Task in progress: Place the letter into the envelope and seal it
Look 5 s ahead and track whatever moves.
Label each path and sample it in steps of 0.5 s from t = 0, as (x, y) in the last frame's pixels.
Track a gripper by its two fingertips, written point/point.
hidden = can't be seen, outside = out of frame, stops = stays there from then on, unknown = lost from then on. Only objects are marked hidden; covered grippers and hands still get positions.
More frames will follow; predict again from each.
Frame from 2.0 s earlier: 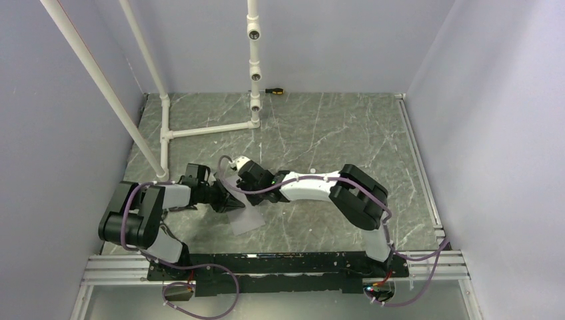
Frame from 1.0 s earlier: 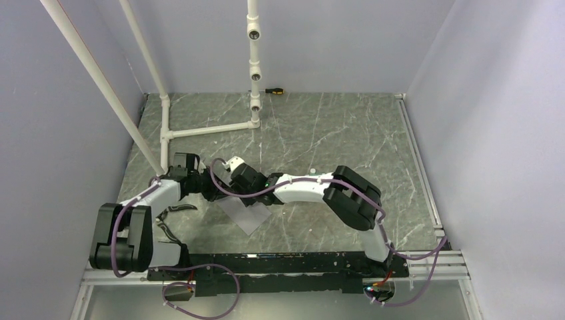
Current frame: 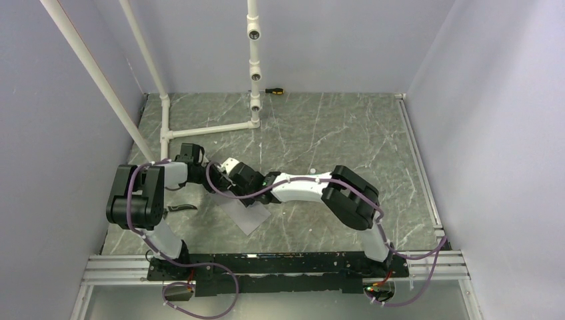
robot's right gripper: (242, 199)/(246, 195) (240, 197)/(245, 193) (237, 200)/(246, 193) (237, 202)/(246, 193) (237, 203)/(246, 194) (238, 207)/(246, 198) (247, 214)/(249, 210) (257, 217)/(258, 216) (241, 207)/(243, 206) (236, 202)/(238, 200) (235, 202)/(237, 200)

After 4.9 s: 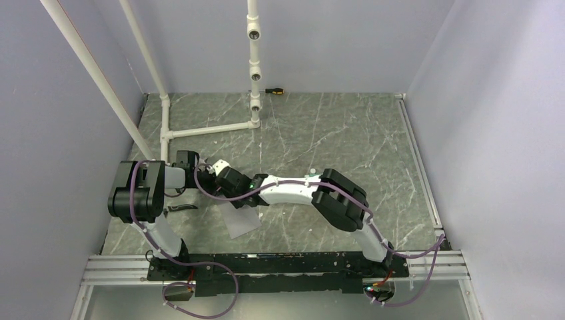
green and white glue stick: (315, 177) (315, 177) (315, 177) (315, 177) (315, 177) (316, 177) (315, 178) (295, 167) (276, 156) (258, 146) (259, 145)
robot's left gripper: (236, 189)/(236, 189) (236, 188)/(236, 188) (227, 176)/(235, 166) (219, 157)/(232, 149) (227, 152)/(237, 144) (230, 144)/(240, 136) (231, 144)/(241, 136) (224, 143)/(239, 135) (256, 143)/(264, 145) (263, 143)/(265, 144) (265, 138)/(266, 139)
robot's right gripper: (234, 202)/(237, 199) (247, 212)/(250, 210) (276, 183)/(286, 179) (317, 175)/(330, 173) (318, 180)/(328, 172) (315, 182)/(322, 173) (320, 185)/(321, 182) (300, 169)/(302, 166) (259, 153)/(260, 152) stops

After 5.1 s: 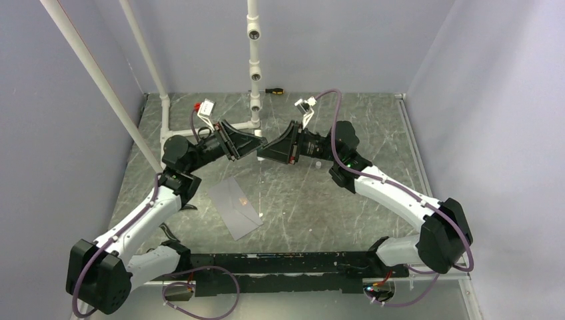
green and white glue stick: (260, 145) (263, 143) (260, 126) (258, 120) (259, 118) (262, 117) (262, 117) (266, 115) (263, 114) (261, 111) (265, 110)
robot's left gripper: (265, 139)/(266, 139) (270, 141)/(271, 142) (265, 117)/(265, 118) (264, 112)/(264, 112) (263, 111)/(263, 110) (262, 114)/(264, 112) (261, 114)/(264, 113) (265, 110)/(266, 110) (265, 110)/(265, 110) (261, 105)/(262, 103) (265, 107)/(267, 104)
robot's right gripper: (257, 153)/(258, 151) (261, 153)/(265, 149) (265, 141)/(265, 142) (260, 131)/(259, 131) (258, 134)/(258, 134) (270, 127)/(272, 124) (274, 148)/(289, 133) (274, 129)/(275, 132) (274, 120)/(274, 121) (270, 118)/(272, 114) (268, 138)/(276, 115)

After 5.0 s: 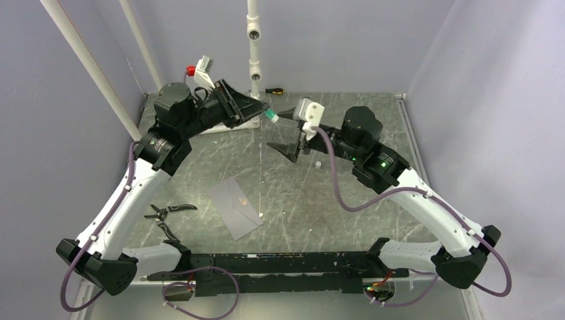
green and white glue stick: (265, 110) (263, 132) (262, 134) (262, 133) (262, 119) (258, 108) (262, 110) (263, 113) (262, 114) (258, 111) (255, 108)
robot's left gripper: (265, 106)/(268, 104) (265, 128)/(265, 134) (268, 128)/(266, 135) (266, 126)/(265, 132) (264, 108)/(265, 111) (256, 104)/(259, 103) (261, 106)/(263, 107) (262, 108)/(265, 110) (262, 110)/(264, 112) (259, 110)/(265, 114) (261, 104)/(265, 112)
robot's right gripper: (267, 143)/(277, 116) (277, 166)/(278, 147) (270, 141)/(267, 134) (268, 144)/(265, 139) (267, 128)/(268, 123) (269, 132)/(284, 107) (268, 139)/(280, 113) (266, 127)/(274, 110) (264, 126)/(269, 113) (259, 121)/(262, 115) (254, 121)/(257, 117)

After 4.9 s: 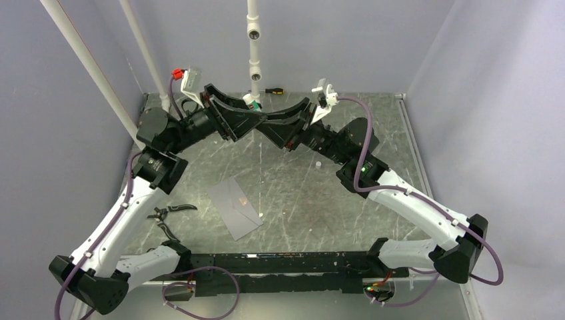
green and white glue stick: (255, 109) (256, 105) (254, 110) (254, 120) (247, 141) (254, 149) (258, 151) stops
small translucent glue cap: (318, 164) (318, 164) (318, 164) (318, 164) (318, 164) (318, 164) (318, 164) (316, 163) (301, 153) (276, 136) (267, 138)
robot's left gripper: (260, 105)/(266, 113) (262, 101)/(265, 111) (264, 105)/(265, 110) (263, 114)/(264, 116) (253, 138)/(256, 140) (261, 148)/(263, 150) (265, 150)/(267, 152) stops
robot's right gripper: (254, 121)/(257, 117) (254, 120)/(256, 116) (252, 125)/(254, 121) (265, 144)/(278, 123) (302, 135)/(324, 135) (313, 165)/(327, 166) (316, 166)/(325, 167) (318, 164)/(321, 164) (294, 137)/(297, 138) (272, 132)/(274, 132) (265, 134)/(267, 135)

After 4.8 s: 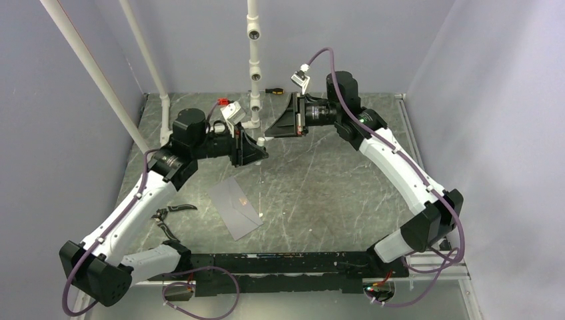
green and white glue stick: (260, 151) (260, 151) (259, 151) (255, 157) (254, 169) (253, 172) (255, 168) (260, 164) (265, 162) (267, 157) (266, 149)
small translucent glue cap: (268, 138) (265, 139) (265, 141) (263, 148) (262, 161) (262, 166) (265, 163) (270, 160) (275, 159) (277, 154) (275, 145)
robot's left gripper: (266, 151)/(268, 154) (267, 148)/(268, 152) (266, 151)/(267, 155) (263, 158)/(264, 162) (260, 169)/(261, 172) (259, 174)/(260, 177) (263, 167)/(265, 171) (266, 163)/(268, 167) (271, 161)/(272, 165) (270, 154)/(272, 158) (269, 146)/(270, 150)
robot's right gripper: (266, 133)/(268, 134) (264, 135)/(266, 135) (264, 138)/(266, 138) (262, 145)/(264, 145) (259, 160)/(261, 159) (259, 168)/(262, 168) (264, 162)/(267, 162) (268, 157)/(271, 158) (276, 155)/(278, 157) (279, 157)/(286, 159) (278, 151)/(291, 155)

